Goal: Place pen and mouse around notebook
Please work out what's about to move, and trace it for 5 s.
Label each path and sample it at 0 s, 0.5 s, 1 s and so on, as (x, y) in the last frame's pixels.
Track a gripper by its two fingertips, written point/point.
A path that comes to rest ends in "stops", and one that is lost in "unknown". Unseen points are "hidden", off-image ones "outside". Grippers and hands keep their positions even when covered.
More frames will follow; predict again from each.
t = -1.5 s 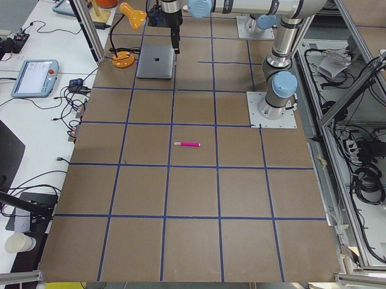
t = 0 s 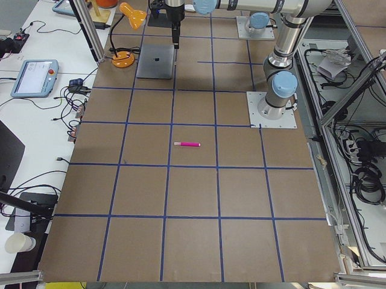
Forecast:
pink pen: (187, 144) (187, 144) (187, 144) (187, 144) (187, 144) (186, 144) (184, 128) (180, 103) (180, 86) (184, 75) (188, 64)
white computer mouse: (190, 8) (190, 8) (190, 8) (190, 8) (190, 7) (189, 6) (180, 8) (166, 12) (159, 14) (160, 16) (160, 17)
right gripper: (177, 49)/(176, 45) (179, 83)/(179, 79) (181, 118)/(181, 113) (184, 141)/(184, 136) (186, 148)/(186, 144) (186, 147)/(187, 144) (184, 130)/(184, 128) (182, 105)/(180, 103) (182, 87)/(180, 85) (186, 75)/(183, 74) (189, 64)/(186, 63)
left gripper: outside outside (186, 8)/(186, 5) (187, 10)/(187, 6) (188, 10)/(188, 6) (188, 9)/(188, 5) (179, 11)/(178, 7) (165, 15)/(165, 11) outside outside outside

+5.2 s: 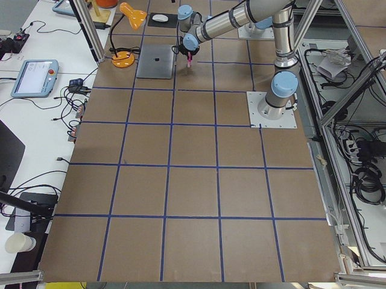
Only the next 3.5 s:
right gripper: (191, 59)/(188, 59) (190, 55)/(187, 54) (189, 50)/(187, 49) (187, 48)/(185, 46) (181, 49)/(181, 46) stops

